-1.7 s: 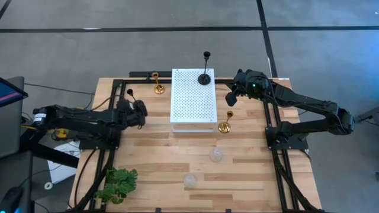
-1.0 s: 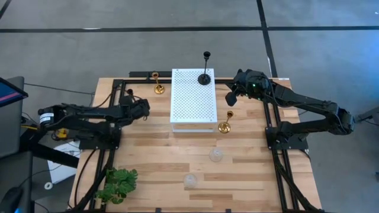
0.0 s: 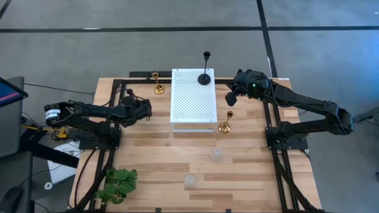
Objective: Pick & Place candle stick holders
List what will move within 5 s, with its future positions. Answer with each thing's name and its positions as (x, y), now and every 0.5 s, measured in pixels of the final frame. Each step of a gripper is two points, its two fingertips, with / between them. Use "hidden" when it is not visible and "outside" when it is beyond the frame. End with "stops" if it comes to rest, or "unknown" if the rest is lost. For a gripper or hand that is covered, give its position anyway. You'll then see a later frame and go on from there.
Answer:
short black candlestick holder: (136, 101) (136, 100) (136, 100) (136, 100) (136, 100) (137, 100) (137, 99) (138, 99) (140, 94) (145, 84) (158, 76)
robot's left gripper: (136, 100)/(137, 100) (139, 101)/(139, 101) (140, 102)/(140, 102) (132, 101)/(133, 101) (131, 102)/(137, 102) (130, 98)/(141, 96) (131, 94)/(140, 92) (136, 94)/(136, 93) (140, 93)/(141, 93) (145, 82)/(146, 82) (161, 73)/(161, 73)

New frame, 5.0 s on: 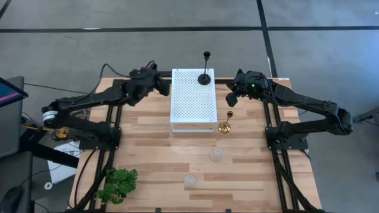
short black candlestick holder: (158, 76) (171, 73) (180, 71) (186, 71) stops
robot's left gripper: (161, 73)/(161, 73) (177, 67)/(178, 67) (184, 67)/(184, 67) (191, 66)/(191, 66) (190, 67)/(190, 67) (189, 68)/(189, 68) (188, 69)/(189, 70) (186, 67)/(190, 70) (186, 68)/(194, 74) (179, 65)/(188, 73) (171, 78)/(177, 86)

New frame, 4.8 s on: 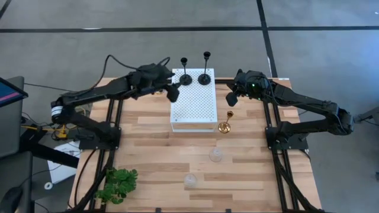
robot's left gripper: (174, 74)/(181, 83) (170, 84)/(172, 88) (163, 91)/(164, 91) (156, 88)/(156, 89) (158, 89)/(158, 89) stops
robot's right gripper: (226, 84)/(226, 84) (222, 86)/(222, 86) (220, 84)/(220, 84) (217, 91)/(217, 91) (224, 94)/(224, 94) (236, 101)/(236, 101) (241, 121)/(241, 121) (235, 131)/(235, 131) (232, 125)/(232, 125) (225, 125)/(230, 120) (223, 120)/(228, 115)

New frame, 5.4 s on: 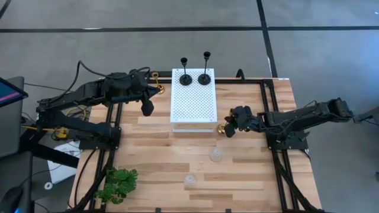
tall gold candlestick holder: (226, 122) (231, 106) (222, 87) (205, 86) stops
robot's right gripper: (224, 118)/(224, 118) (228, 102)/(228, 102) (219, 83)/(219, 83) (202, 81)/(202, 81) (203, 78)/(203, 78) (203, 78)/(203, 78) (203, 78)/(203, 78) (202, 79)/(203, 77) (201, 80)/(203, 78) (208, 86)/(213, 78) (226, 85)/(227, 83)

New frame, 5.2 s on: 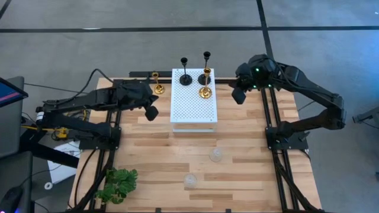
short gold candlestick holder: (158, 84) (158, 84) (158, 84) (158, 84) (158, 84) (158, 84) (158, 84) (158, 84) (157, 84) (147, 82) (161, 84)
robot's left gripper: (158, 97)/(158, 97) (150, 98)/(150, 98) (152, 93)/(152, 93) (152, 87)/(152, 87) (152, 89)/(153, 89) (152, 86)/(157, 89) (155, 78)/(162, 82) (158, 78)/(163, 80) (161, 79)/(161, 79) (147, 79)/(147, 79) (160, 73)/(161, 74)
robot's right gripper: (228, 84)/(229, 84) (234, 85)/(234, 85) (240, 80)/(240, 80) stops

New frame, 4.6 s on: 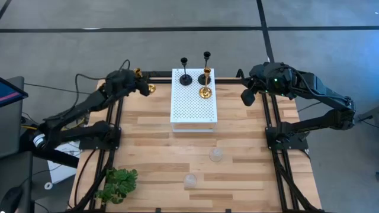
short gold candlestick holder: (144, 82) (166, 85) (181, 87) (186, 88) stops
robot's left gripper: (146, 77)/(147, 77) (167, 76)/(167, 76) (185, 83)/(185, 83) (187, 83)/(188, 83) (190, 84)/(190, 84) (189, 82)/(189, 82) (189, 81)/(190, 82) (189, 81)/(190, 82) (186, 78)/(191, 83) (185, 78)/(192, 86) (185, 78)/(193, 87)

